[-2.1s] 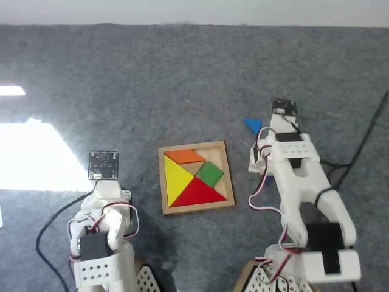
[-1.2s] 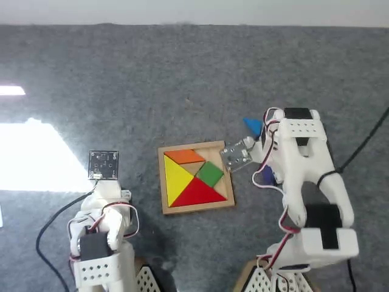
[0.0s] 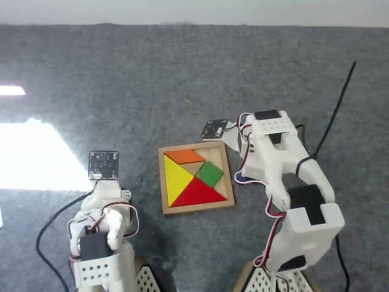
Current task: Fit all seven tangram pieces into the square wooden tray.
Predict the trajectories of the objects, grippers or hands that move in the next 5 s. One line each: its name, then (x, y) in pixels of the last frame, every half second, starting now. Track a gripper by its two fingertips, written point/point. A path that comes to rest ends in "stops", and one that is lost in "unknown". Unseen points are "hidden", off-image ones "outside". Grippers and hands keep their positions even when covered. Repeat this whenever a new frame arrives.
right gripper: (257, 173)/(259, 157) (255, 174)/(257, 159) (261, 174)/(263, 158) (267, 173)/(269, 158) (269, 170)/(270, 154) (263, 180)/(258, 164) (260, 181)/(254, 166) (260, 181)/(253, 167) (259, 177)/(258, 163) (263, 177)/(265, 162) (262, 181)/(263, 165)

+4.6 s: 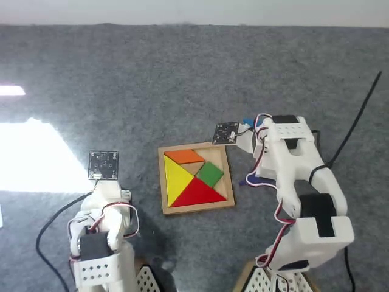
purple triangle: (255, 177) (255, 177) (254, 177) (247, 177) (241, 178) (250, 181) (267, 183) (279, 185) stops
right gripper: (264, 177)/(267, 162) (261, 182)/(262, 166) (259, 185)/(258, 169) (258, 182)/(259, 166) (255, 183)/(255, 168) (255, 187)/(253, 174) (266, 188)/(268, 174) (277, 183)/(286, 171) (281, 180)/(296, 173) (278, 187)/(292, 179) (277, 192)/(291, 182)

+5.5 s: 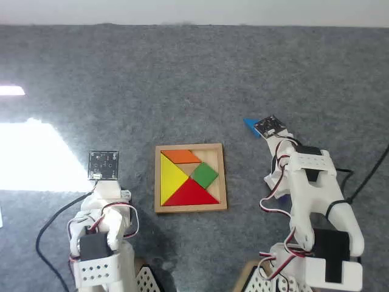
purple triangle: (283, 186) (259, 177) (235, 167) (211, 158) stops
right gripper: (278, 190)/(289, 182) (254, 181)/(264, 172) (230, 171)/(240, 162) (205, 162)/(215, 152) (205, 161)/(214, 151) (204, 159)/(214, 149) (203, 155)/(214, 144) (212, 148)/(223, 137) (227, 139)/(239, 128) (242, 130)/(255, 120) (248, 132)/(260, 120)

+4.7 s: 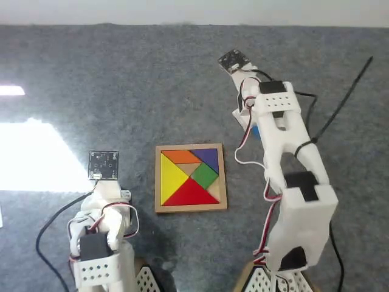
small blue triangle: (255, 126) (255, 126) hidden (255, 126) hidden (205, 195) (208, 195) (211, 195) (211, 192) (210, 191) (208, 187)
right gripper: (248, 127)/(261, 116) (249, 131)/(261, 121) (251, 130)/(260, 122) (251, 132)/(258, 124) (250, 135)/(257, 127) (225, 171)/(224, 164) (211, 194)/(204, 189) (215, 194)/(207, 189) (215, 192)/(206, 188) (215, 190)/(204, 184) (222, 166)/(216, 154)

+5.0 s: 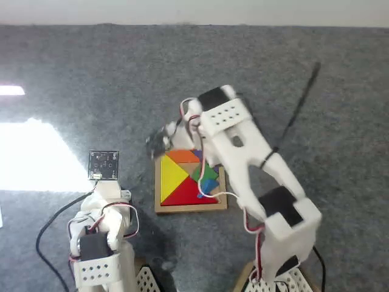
right gripper: (222, 166)/(216, 154) (218, 181)/(219, 169) (214, 195)/(222, 184) (212, 198)/(222, 187) (214, 197)/(224, 186) (214, 197)/(223, 186) (212, 197)/(221, 187) (212, 197)/(220, 188) (211, 197)/(219, 188) (208, 197)/(215, 189) (202, 196)/(208, 189)

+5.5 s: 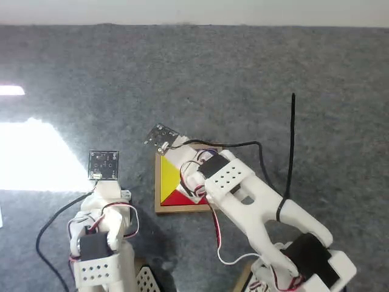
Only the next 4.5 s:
right gripper: (197, 196)/(202, 189) (201, 191)/(207, 184) (205, 186)/(211, 179) (203, 202)/(208, 195) (208, 193)/(214, 187) (207, 195)/(213, 188) (208, 212)/(213, 204) (211, 231)/(215, 223) (211, 239)/(214, 231) (209, 240)/(211, 232)

